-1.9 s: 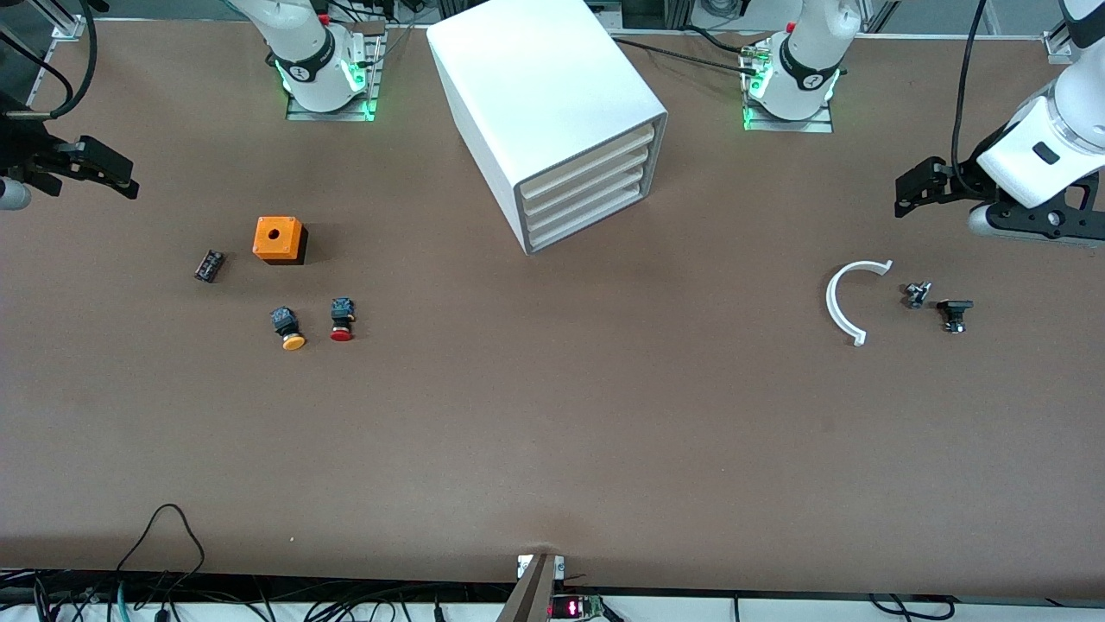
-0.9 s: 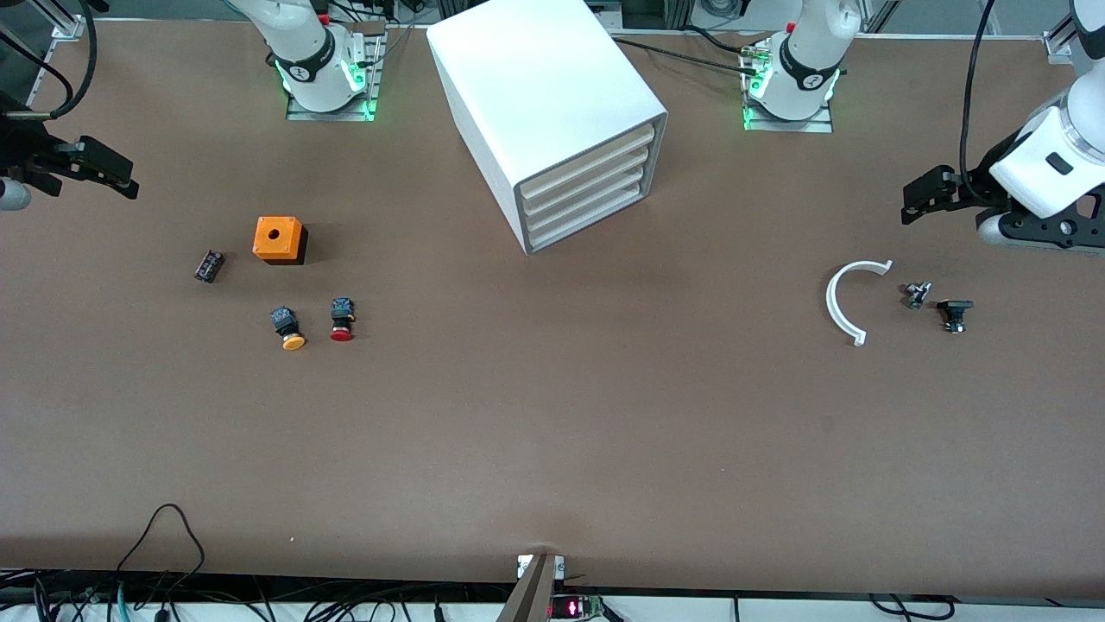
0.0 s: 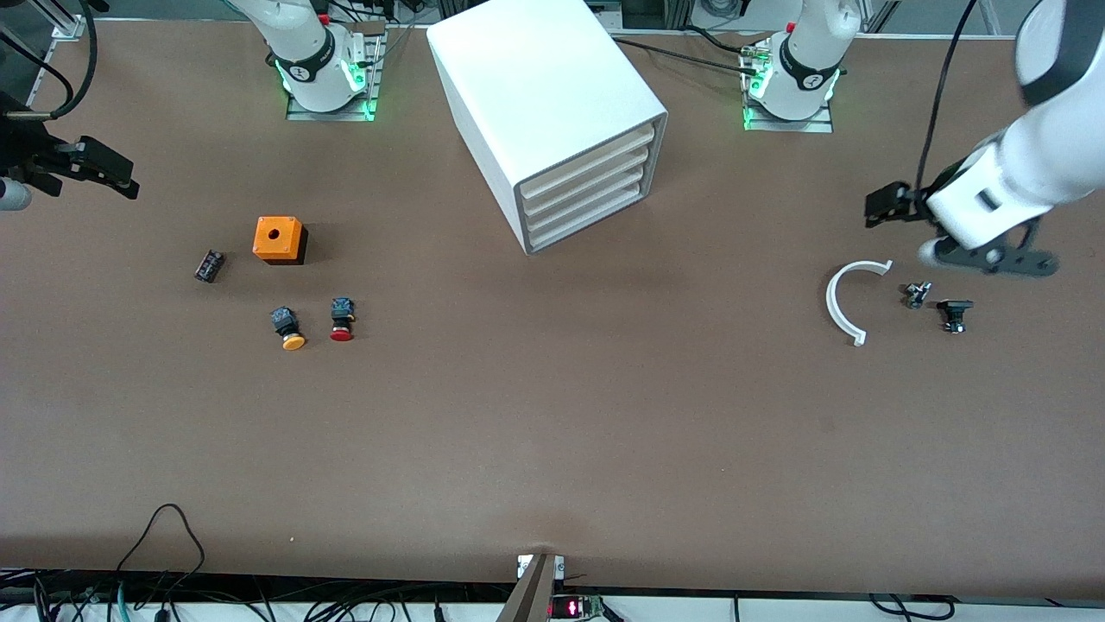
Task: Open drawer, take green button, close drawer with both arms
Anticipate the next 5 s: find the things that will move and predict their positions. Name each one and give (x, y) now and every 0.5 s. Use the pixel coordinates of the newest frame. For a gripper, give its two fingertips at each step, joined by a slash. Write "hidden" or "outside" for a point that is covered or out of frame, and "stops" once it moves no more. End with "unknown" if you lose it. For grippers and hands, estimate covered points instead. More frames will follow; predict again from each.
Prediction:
green push button: hidden hidden hidden hidden hidden (582, 214) (606, 250) stops
white drawer: (558, 176) (558, 176) (558, 176) (558, 176) (558, 176) (574, 196) (599, 229) stops
robot's left gripper: (869, 222)/(934, 231) (754, 249)/(796, 262) (638, 218)/(669, 230) (604, 187)/(630, 199) (604, 181)/(618, 187) (644, 244)/(651, 247) (652, 268)/(671, 276) (724, 294)/(760, 315) (881, 220)/(938, 248) (919, 209)/(990, 227) (910, 221)/(980, 237)
robot's right gripper: (61, 190)/(132, 193) (69, 196)/(139, 199) (129, 232)/(194, 230) (173, 251)/(237, 243) (206, 252)/(268, 241) (311, 263)/(369, 239) (414, 269)/(459, 230) (504, 260)/(532, 213) (591, 240)/(602, 192) (594, 262)/(591, 216) (600, 265)/(591, 221)

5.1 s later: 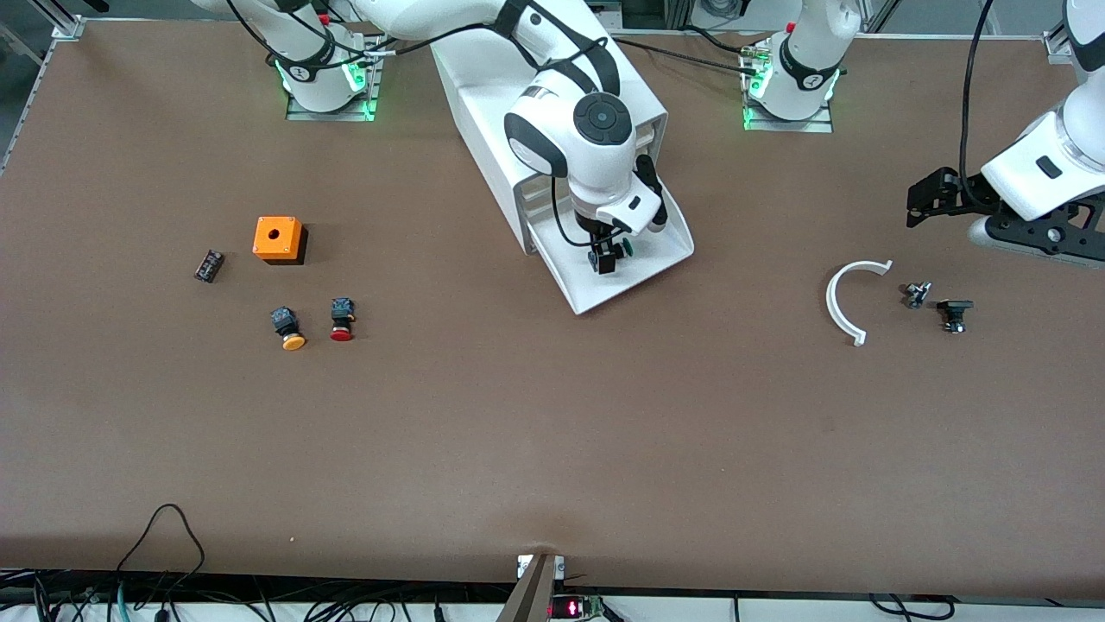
green push button: (610, 254) (610, 254) (610, 254) (612, 256) (611, 263) (577, 298) (478, 361) (400, 381) (374, 386) (348, 392) (347, 392)
robot's left gripper: (912, 221)/(982, 236) (916, 222)/(984, 235) (915, 222)/(983, 234) (917, 221)/(985, 233) (920, 221)/(988, 233) (919, 225)/(986, 236) (914, 238)/(980, 249) (894, 247)/(961, 260) (748, 300)/(803, 305) (669, 312)/(714, 302) (626, 281)/(667, 267)
robot's right gripper: (600, 268)/(591, 225) (601, 274)/(591, 232) (607, 274)/(597, 238) (607, 270)/(601, 251) (609, 275)/(606, 256) (571, 308)/(578, 288) (460, 363)/(475, 346) (374, 383)/(391, 369) (331, 396)/(344, 379) (322, 407)/(352, 373) (323, 376)/(367, 345)

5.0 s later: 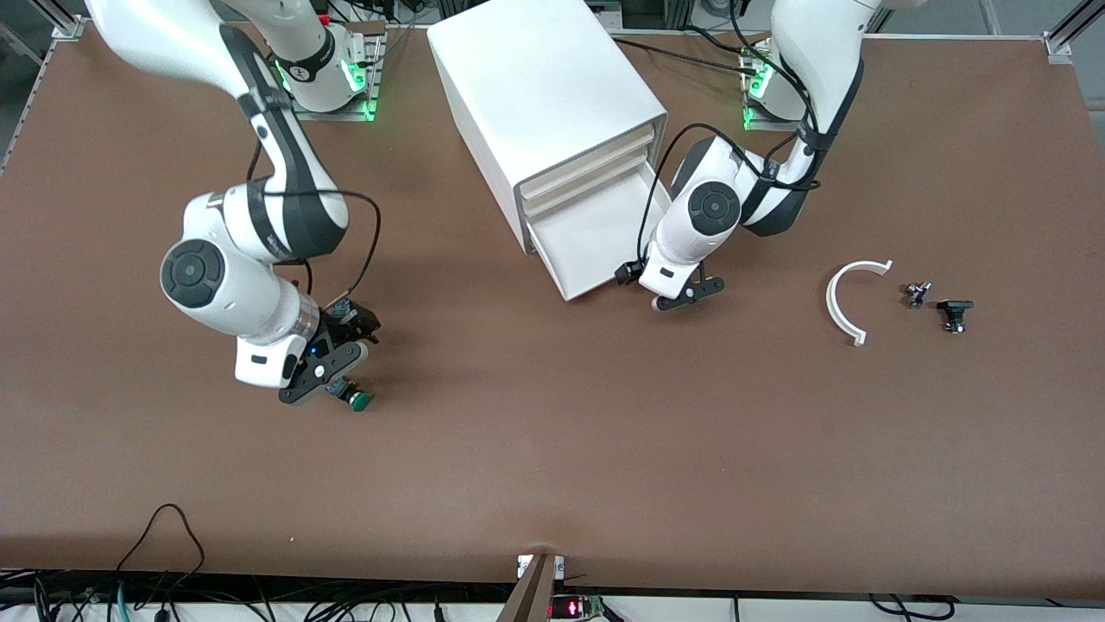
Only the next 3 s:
white drawer: (592, 221) (564, 182) stops
robot's left gripper: (626, 280)/(666, 266) (595, 236)/(634, 220) (592, 216)/(631, 201) (594, 223)/(633, 205) (697, 291)/(741, 275) (845, 235)/(901, 218) (888, 225)/(951, 210)
robot's right gripper: (324, 372)/(369, 342) (323, 322)/(378, 306) (264, 262)/(325, 268) (147, 259)/(211, 272) (105, 239)/(176, 252) (56, 236)/(129, 244) (59, 205)/(131, 213)

